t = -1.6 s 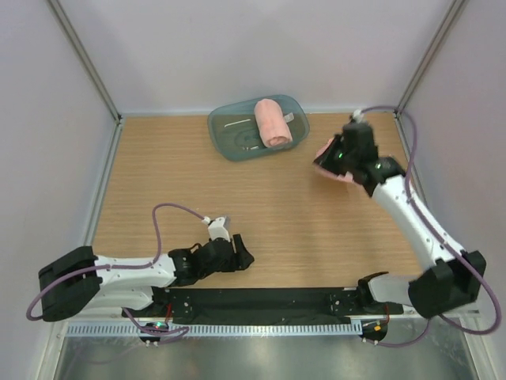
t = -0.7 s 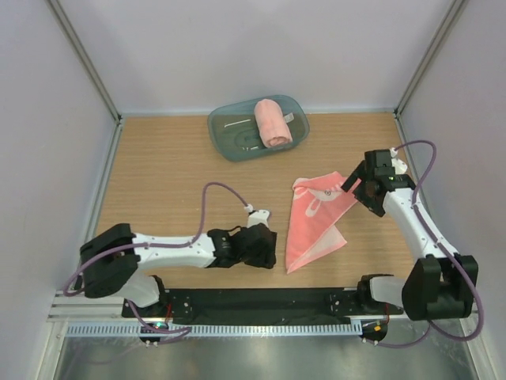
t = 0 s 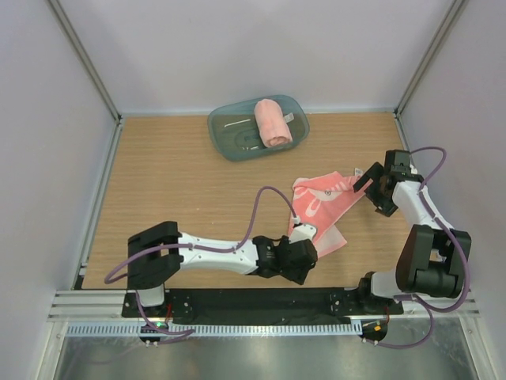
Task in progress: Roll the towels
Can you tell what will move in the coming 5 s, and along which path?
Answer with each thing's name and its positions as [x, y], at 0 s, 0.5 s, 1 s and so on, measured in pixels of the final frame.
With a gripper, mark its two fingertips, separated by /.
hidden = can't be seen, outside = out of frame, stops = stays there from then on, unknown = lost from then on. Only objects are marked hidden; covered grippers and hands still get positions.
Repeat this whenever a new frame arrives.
pink bunny towel: [319, 218] [317, 217] [314, 216] [306, 219] [284, 237] [264, 245] [269, 244] [270, 233] [271, 221] [266, 211] [266, 211]
robot's left gripper: [289, 266]/[304, 274] [284, 265]/[284, 265] [268, 262]/[268, 262] [261, 258]/[261, 258] [223, 251]/[223, 252] [203, 245]/[203, 245] [194, 244]/[194, 244] [206, 219]/[206, 219] [205, 201]/[205, 201] [181, 190]/[195, 187] [193, 240]/[204, 237]
robot's right gripper: [357, 192]/[377, 210] [362, 195]/[378, 212] [364, 191]/[371, 199] [361, 199]/[361, 199] [366, 200]/[366, 200] [354, 193]/[354, 193] [379, 202]/[380, 203] [350, 199]/[350, 199] [331, 184]/[331, 184] [329, 164]/[346, 179] [333, 202]/[347, 214]

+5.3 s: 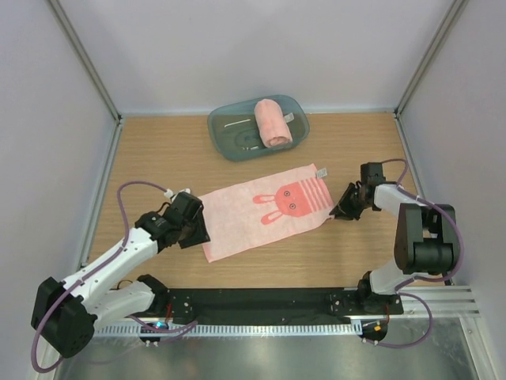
pink bunny towel: [266, 211] [265, 217] [265, 219] [264, 214] [262, 209] [261, 204] [261, 202] [261, 201] [262, 201] [269, 202] [263, 203]
robot's left gripper: [198, 241]/[208, 238] [198, 256]/[206, 253] [200, 253]/[203, 252] [199, 237]/[199, 237] [191, 218]/[191, 218] [193, 204]/[193, 204] [189, 187]/[200, 182] [186, 210]/[195, 205] [173, 211]/[184, 207] stops
robot's right gripper: [331, 214]/[334, 216] [333, 227]/[333, 227] [331, 233]/[331, 233] [331, 228]/[331, 228] [327, 202]/[327, 202] [322, 188]/[324, 190] [320, 164]/[337, 176] [323, 190]/[338, 200] [320, 201]/[332, 211] [343, 207]/[343, 207] [320, 174]/[320, 174]

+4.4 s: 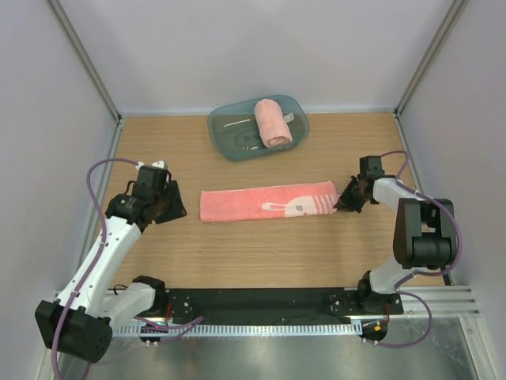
pink bunny towel: [270, 202] [264, 202] [259, 203] [255, 204] [253, 205] [251, 205] [251, 205] [251, 205] [251, 204] [252, 206] [253, 209]
robot's left gripper: [174, 215]/[185, 212] [174, 213]/[185, 210] [174, 213]/[185, 210] [173, 213]/[184, 210] [175, 214]/[185, 211] [205, 201]/[214, 198] [219, 197]/[228, 194] [227, 194]/[227, 194] [214, 190]/[218, 189] [206, 195]/[214, 192] [200, 199]/[208, 197]
robot's right gripper: [337, 207]/[337, 208] [328, 176]/[328, 176] [268, 179]/[269, 179] [226, 202]/[232, 201] [221, 206]/[248, 202] [269, 197]/[291, 200] [274, 201]/[293, 203] [277, 208]/[293, 210] [278, 210]/[293, 212] [273, 189]/[287, 191] [285, 210]/[289, 211]

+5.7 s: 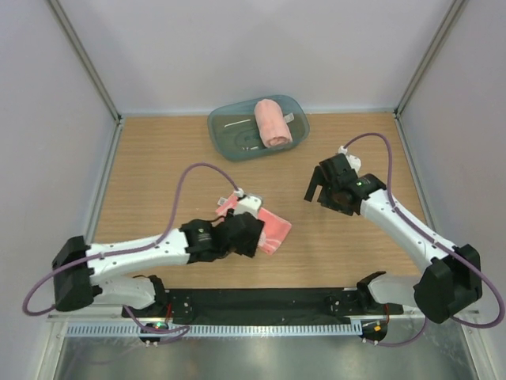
pink bunny towel: [253, 222] [253, 222] [253, 222] [252, 221] [252, 221] [253, 223] [256, 228] [251, 232] [250, 229] stops
robot's left gripper: [240, 235]/[256, 242] [271, 245]/[288, 257] [269, 244]/[283, 254] [272, 242]/[272, 242] [269, 248]/[269, 248] [269, 247]/[269, 247] [272, 248]/[272, 248] [259, 255]/[259, 255] [257, 248]/[257, 248] [258, 249]/[259, 248] [248, 241]/[258, 238]
robot's right gripper: [310, 198]/[337, 208] [320, 206]/[347, 216] [320, 210]/[347, 220] [311, 210]/[335, 218] [277, 226]/[291, 234] [288, 229]/[290, 230] [304, 205]/[328, 214] [293, 210]/[315, 217] [271, 236]/[291, 235] [269, 234]/[278, 234] [272, 234]/[274, 234]

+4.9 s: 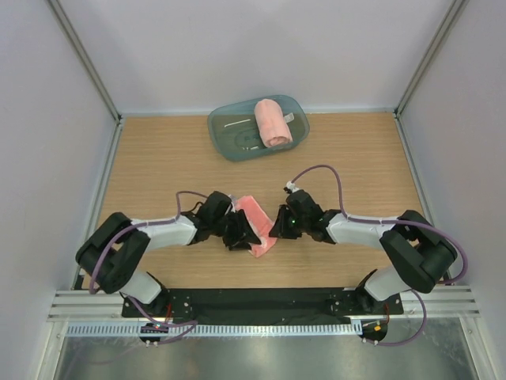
pink bunny towel: [249, 226] [252, 226] [253, 227] [255, 225] [257, 225] [263, 229] [266, 234] stops
robot's left gripper: [252, 247]/[260, 242] [246, 239]/[257, 244] [262, 249]/[274, 260] [254, 248]/[266, 257] [263, 246]/[266, 248] [267, 255]/[270, 256] [272, 257]/[274, 256] [276, 254]/[278, 252] [274, 254]/[277, 251] [256, 236]/[268, 236] [271, 249]/[283, 259]
robot's right gripper: [272, 233]/[274, 234] [273, 233]/[275, 233] [273, 235]/[275, 235] [273, 235]/[275, 235] [276, 232]/[278, 233] [293, 214]/[316, 218] [284, 231]/[303, 236] [277, 238]/[293, 244] [282, 239]/[283, 239] stops

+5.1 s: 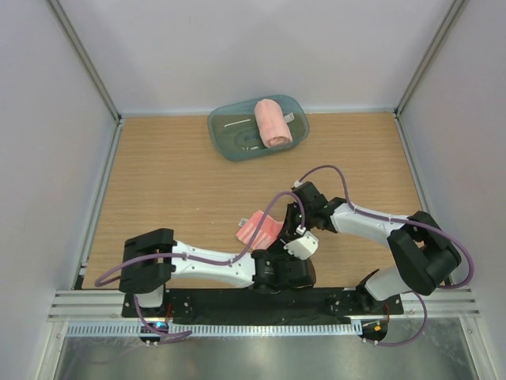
pink bunny towel: [265, 234] [265, 234] [268, 234] [276, 239] [269, 232] [273, 233] [271, 233] [269, 232] [269, 230] [272, 231] [278, 240]
robot's left gripper: [273, 250]/[285, 261] [267, 248]/[277, 256] [272, 248]/[274, 250] [271, 254]/[274, 255] [267, 246]/[269, 245] [273, 247]/[274, 246] [265, 246]/[273, 243] [260, 237]/[274, 243] [266, 245]/[278, 256] [262, 237]/[268, 242] [266, 238]/[267, 239]
robot's right gripper: [280, 239]/[281, 239] [279, 239]/[281, 240] [278, 234]/[290, 237] [303, 224]/[321, 229] [291, 220]/[308, 226] [281, 232]/[299, 238] [282, 232]/[285, 233] [281, 232]/[284, 233] [279, 232]/[282, 233] [277, 228]/[280, 229] [274, 223]/[290, 226]

